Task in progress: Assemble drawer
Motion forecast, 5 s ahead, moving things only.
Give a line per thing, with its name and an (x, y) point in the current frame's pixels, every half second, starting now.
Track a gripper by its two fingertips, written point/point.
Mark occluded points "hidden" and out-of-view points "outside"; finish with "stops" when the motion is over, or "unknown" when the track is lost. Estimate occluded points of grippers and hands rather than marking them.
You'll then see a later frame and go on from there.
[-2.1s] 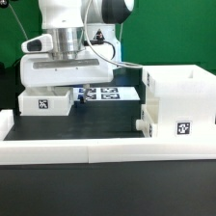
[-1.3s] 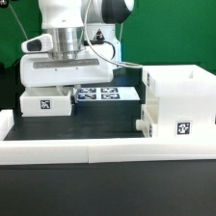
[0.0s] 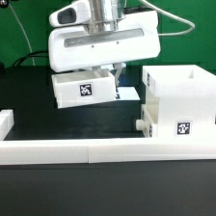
white drawer with knob: (84, 89) (86, 90) (88, 92) (95, 93) (102, 95) (109, 98) (117, 100) (124, 102) (127, 103) (130, 103) (130, 104)
gripper: (106, 88)/(108, 88) (107, 89)/(110, 88) (103, 90)/(104, 90) (100, 91)/(101, 91) (100, 93)/(100, 93) (104, 96)/(104, 95) (108, 98)/(108, 97) (115, 100)/(115, 99) (117, 100)/(116, 99) (120, 100)/(120, 99) (120, 100)/(119, 100)

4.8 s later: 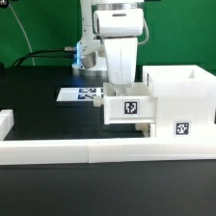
white drawer with knob: (130, 104) (129, 104) (131, 104) (132, 105) (134, 104) (138, 104) stops
gripper: (120, 100)/(120, 99) (119, 100)/(119, 100) (122, 101)/(122, 100) (125, 101)/(125, 100) (126, 100)/(126, 99) (125, 100)/(125, 100) (128, 100)/(128, 100) (128, 91)/(126, 85) (106, 76)/(104, 70) (93, 78)/(91, 71) (85, 94)/(83, 84)

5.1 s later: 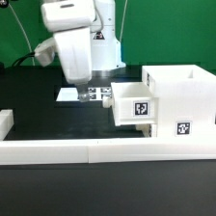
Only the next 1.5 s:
white drawer with knob: (139, 105) (150, 104) (161, 103) (170, 103)
gripper: (84, 98)/(83, 88) (97, 106)/(97, 93) (117, 106)/(117, 93) (131, 109)/(132, 95)

